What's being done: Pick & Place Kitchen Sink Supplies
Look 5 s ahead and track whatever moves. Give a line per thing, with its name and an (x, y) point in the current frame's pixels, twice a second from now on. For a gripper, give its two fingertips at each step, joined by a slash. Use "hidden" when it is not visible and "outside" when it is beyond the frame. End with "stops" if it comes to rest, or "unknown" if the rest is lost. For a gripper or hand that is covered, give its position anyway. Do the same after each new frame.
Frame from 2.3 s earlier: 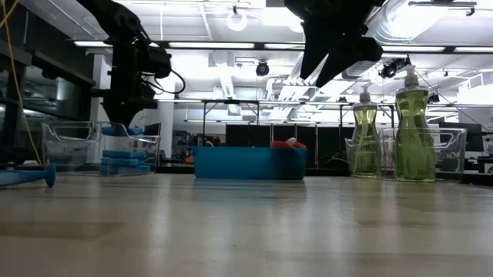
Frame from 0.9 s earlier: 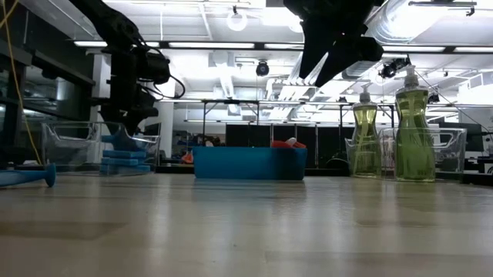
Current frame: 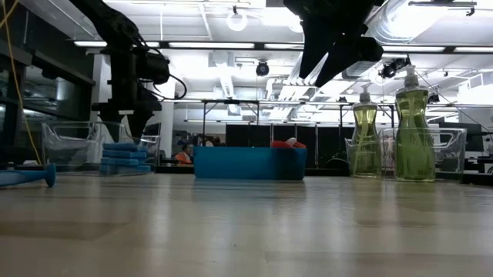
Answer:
robot's left gripper: (118, 140)/(136, 141) (131, 126)/(147, 127) (143, 110)/(157, 110) (150, 95)/(161, 92) (156, 79)/(162, 71) (142, 64)/(133, 52) (86, 69)/(65, 55) outside outside outside outside
robot's right gripper: (303, 77)/(317, 85) (304, 77)/(318, 86) (307, 78)/(320, 87) (309, 78)/(321, 87) (315, 73)/(325, 83) (321, 66)/(329, 78) (324, 62)/(332, 74) (326, 62)/(334, 74) (350, 56)/(357, 67) (360, 44)/(367, 58) (366, 33)/(373, 49)

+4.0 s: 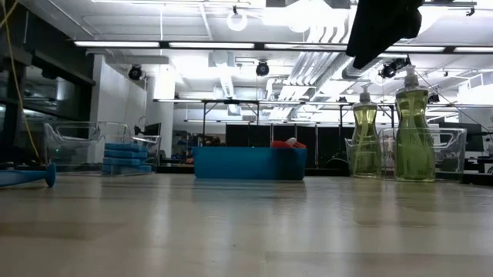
blue and white dish brush: (20, 177) (21, 177) (21, 177) (22, 178) (42, 154) (132, 75) (237, 6) hidden hidden hidden hidden
robot's left gripper: outside outside outside outside outside (138, 85)/(141, 79) outside outside outside outside outside
robot's right gripper: (350, 56)/(357, 67) (360, 44)/(367, 58) (366, 33)/(373, 49) (364, 27)/(371, 45) (360, 26)/(367, 44) outside/(337, 20) outside outside outside outside outside

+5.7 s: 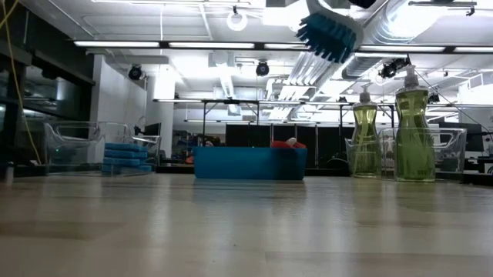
blue and white dish brush: (328, 25) (295, 32) (262, 40) (254, 66) (250, 92) (250, 102) (253, 101) (256, 101) (260, 112) (266, 131) (264, 135)
robot's left gripper: outside (161, 12)/(158, 6) (143, 21)/(141, 14) (149, 27)/(146, 19) (146, 20)/(138, 10) (144, 21)/(134, 9) (142, 18)/(132, 5) (141, 20)/(130, 6) (141, 20)/(130, 7) (140, 23)/(129, 9) (139, 25)/(128, 11)
robot's right gripper: outside (267, 6)/(269, 10) (260, 18)/(262, 21) (249, 50)/(252, 52) (237, 84)/(239, 86) (242, 93)/(244, 95) (237, 95)/(238, 98) (243, 100)/(245, 103) (248, 109)/(250, 113) (254, 124)/(256, 127) (250, 129)/(252, 131)

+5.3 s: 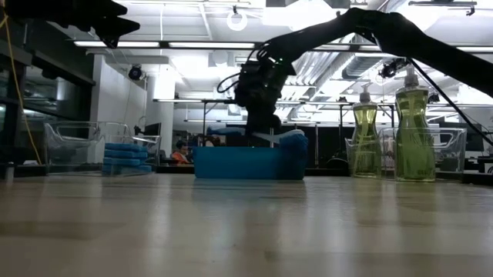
robot's left gripper: (139, 25)/(128, 11) (140, 26)/(129, 12) (140, 27)/(129, 13) (140, 27)/(129, 14) (142, 33)/(134, 21) (121, 32)/(118, 29) (115, 50)/(115, 50) (132, 72)/(132, 72) (135, 70)/(135, 70) stops
robot's right gripper: (250, 135)/(251, 136) (245, 147)/(247, 148) (248, 151)/(250, 152) (243, 145)/(251, 149) (243, 98)/(249, 103) (234, 62)/(234, 62) (216, 67)/(216, 67) (278, 59)/(278, 59) (338, 64)/(338, 64) (366, 81)/(366, 81) (385, 94)/(385, 94)

